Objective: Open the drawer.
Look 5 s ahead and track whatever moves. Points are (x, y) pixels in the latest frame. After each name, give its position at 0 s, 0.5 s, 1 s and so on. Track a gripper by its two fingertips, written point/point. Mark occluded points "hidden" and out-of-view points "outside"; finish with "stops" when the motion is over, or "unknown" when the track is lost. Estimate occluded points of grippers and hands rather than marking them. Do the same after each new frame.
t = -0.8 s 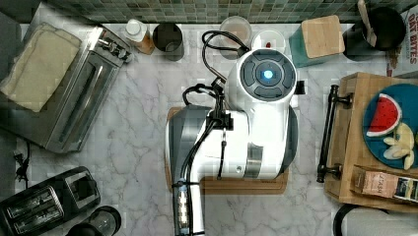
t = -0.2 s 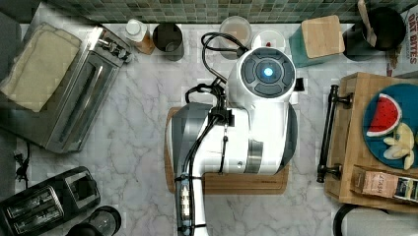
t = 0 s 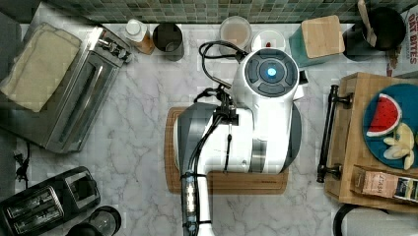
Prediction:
wooden drawer with black handle: (381, 141) (381, 141) (381, 141) (381, 141) (381, 141) (381, 141) (381, 141) (381, 141) (381, 141) (379, 141) (369, 140)
gripper: (261, 114)/(230, 97) (297, 108)/(265, 94) (336, 116)/(306, 104) (350, 120)/(320, 111) (350, 111)/(319, 103) (337, 114)/(307, 109) (339, 120)/(309, 116) (344, 133)/(315, 125) (337, 132)/(311, 123) (331, 133)/(305, 124) (321, 133)/(295, 126)

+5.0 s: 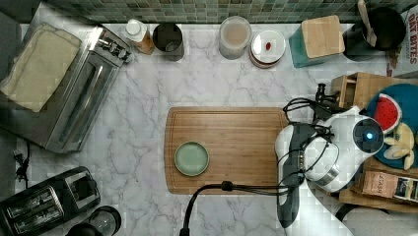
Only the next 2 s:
wooden drawer with black handle: (369, 140) (354, 137) (329, 133) (319, 132) (313, 131)
gripper: (321, 133)/(295, 126) (307, 128)/(282, 119) (280, 123)/(255, 116) (263, 122)/(239, 115) (264, 124)/(239, 117)

